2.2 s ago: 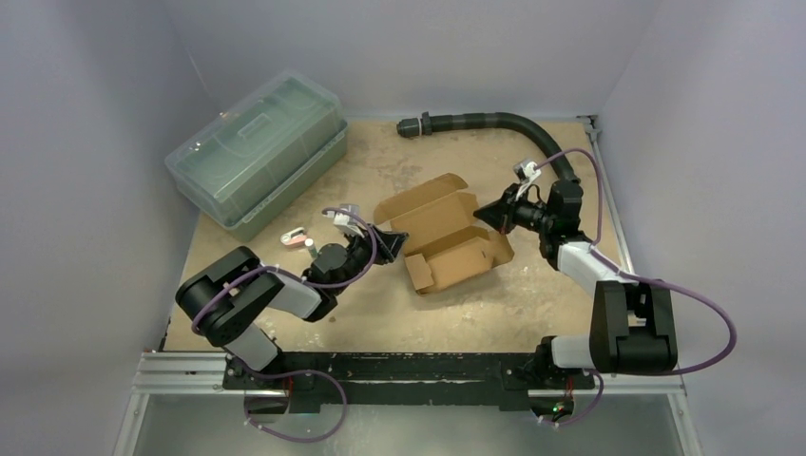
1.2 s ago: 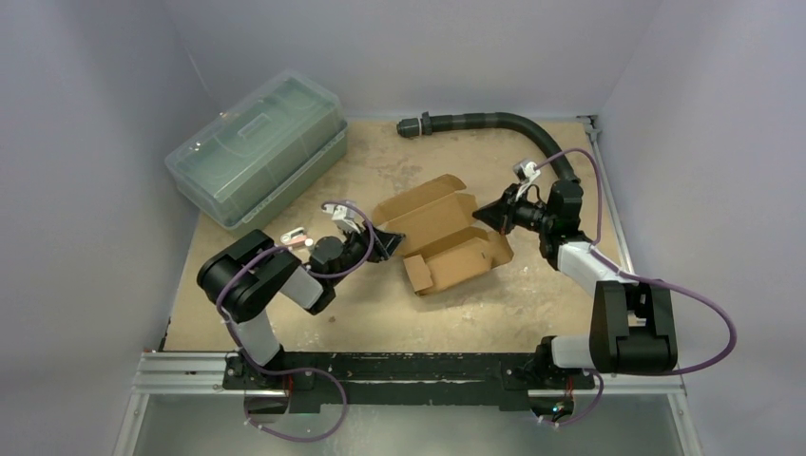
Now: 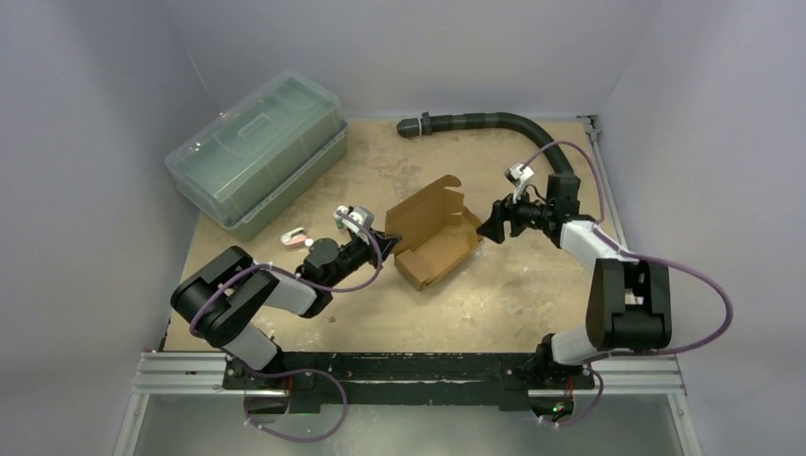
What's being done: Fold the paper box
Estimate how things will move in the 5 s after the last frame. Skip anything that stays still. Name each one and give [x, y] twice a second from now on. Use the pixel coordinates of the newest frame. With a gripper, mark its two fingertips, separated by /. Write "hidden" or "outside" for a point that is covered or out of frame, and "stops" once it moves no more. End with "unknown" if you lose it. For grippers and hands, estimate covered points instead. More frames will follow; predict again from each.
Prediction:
robot's right gripper: [477, 229]/[493, 215] [467, 225]/[476, 218] [474, 221]/[475, 221] [475, 213]/[475, 213] [470, 217]/[470, 217] [469, 222]/[469, 221] [465, 226]/[465, 225] [461, 226]/[462, 226] [452, 229]/[452, 229] [448, 237]/[449, 236] [447, 251]/[449, 245]

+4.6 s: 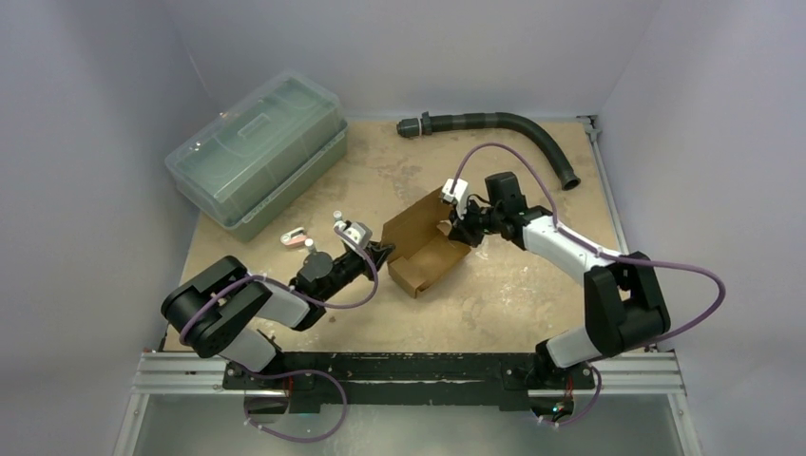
robot's right gripper: [448, 237]/[448, 236] [449, 255]/[451, 248] [465, 236]/[475, 220] [460, 241]/[473, 234] [456, 243]/[465, 238] [455, 241]/[463, 235] [457, 230]/[463, 226] [450, 235]/[456, 230] stops

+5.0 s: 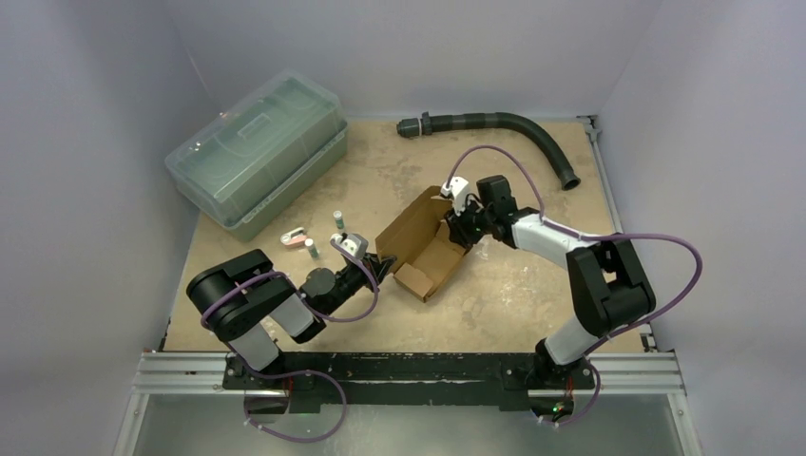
brown cardboard box: [423, 243] [423, 243] [422, 243] [419, 238] [426, 240] [428, 240] [429, 241] [430, 241] [432, 232] [433, 226] [431, 224]
robot's left gripper: [396, 256]/[397, 256] [396, 255]/[397, 256] [396, 256]/[397, 256] [396, 250]/[397, 251] [398, 249]/[399, 249] [401, 248]/[402, 249] [400, 250]/[401, 250] [400, 247]/[403, 250] [376, 233]/[400, 241] [363, 276]/[380, 272] [389, 286]/[400, 282]
robot's right gripper: [450, 238]/[457, 230] [455, 236]/[456, 236] [453, 240]/[457, 235] [449, 242]/[460, 228] [453, 232]/[467, 217] [456, 230]/[462, 224] [457, 233]/[462, 228] [458, 232]/[458, 232] [467, 217]/[468, 217] stops

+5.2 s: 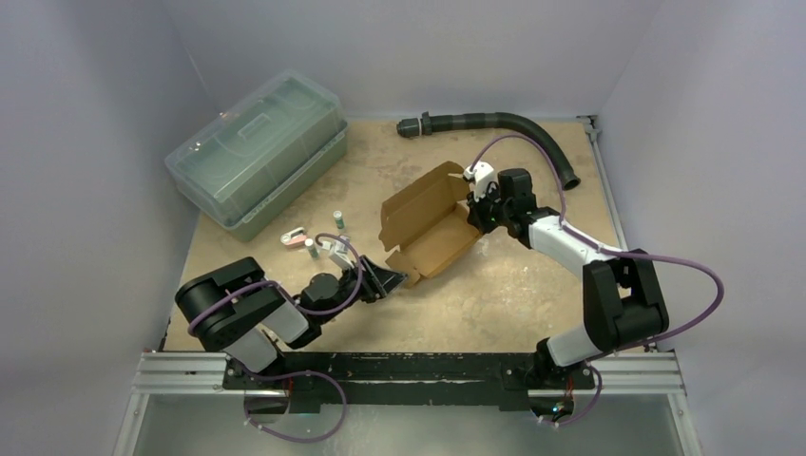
brown cardboard box: [431, 223] [431, 221] [428, 219] [423, 218] [418, 217] [412, 211] [413, 208] [421, 210] stops
robot's left gripper: [397, 277]/[407, 274] [402, 270]/[412, 267] [406, 262]/[414, 258] [404, 262]/[412, 257] [405, 256]/[409, 254] stops
robot's right gripper: [469, 219]/[470, 218] [469, 219]/[470, 219] [467, 220]/[468, 219] [466, 215]/[467, 214] [464, 215]/[464, 214] [459, 212]/[463, 209] [451, 219]/[463, 208] [464, 217]/[465, 217] [460, 233]/[468, 225] [465, 227]/[465, 226] [456, 232]/[473, 218]

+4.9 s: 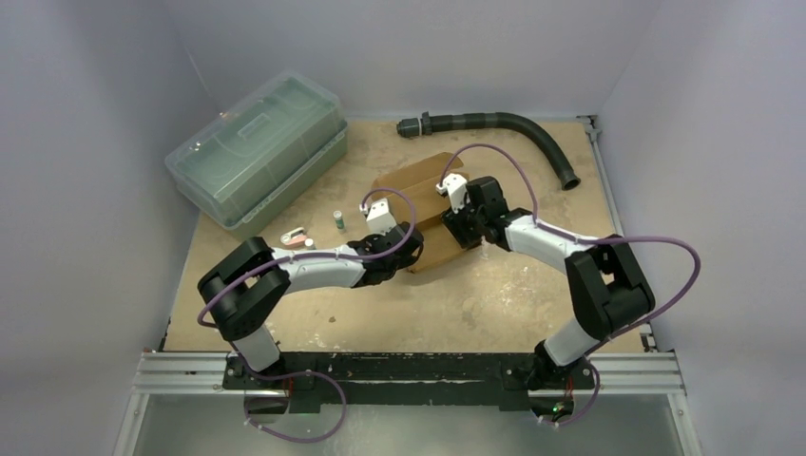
brown cardboard box: [426, 213] [426, 214] [431, 217] [433, 218] [435, 219] [432, 222] [434, 222] [437, 223] [439, 224] [444, 232] [442, 231]
robot's left gripper: [404, 252]/[405, 252] [404, 253]/[405, 252] [405, 253]/[407, 253] [406, 251]/[407, 251] [405, 246]/[406, 246] [394, 250]/[404, 251] [393, 238]/[415, 240] [380, 244]/[395, 244] [396, 248]/[397, 248] stops
robot's right gripper: [455, 235]/[472, 220] [468, 220]/[469, 220] [464, 229]/[474, 221] [458, 230]/[480, 213] [458, 231]/[483, 210] [467, 232]/[492, 211] [469, 233]/[492, 212] [467, 234]/[490, 212] [464, 235]/[486, 214] [485, 210]/[509, 193] [455, 218]/[471, 202]

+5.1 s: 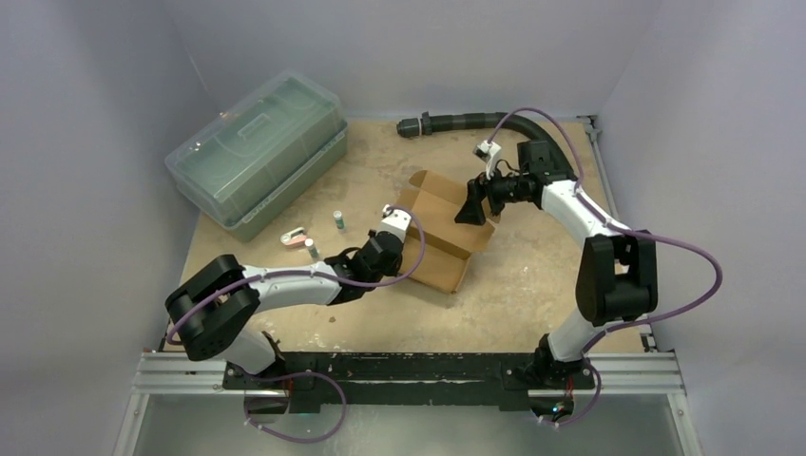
robot's left gripper: [392, 249]/[393, 250] [394, 246]/[397, 247] [393, 241]/[400, 244] [395, 236]/[404, 239] [401, 232]/[403, 232] [397, 235]/[403, 238] [391, 225]/[404, 228] [374, 225]/[393, 229] [323, 220]/[351, 218] [329, 214]/[346, 213] [338, 213]/[343, 213]

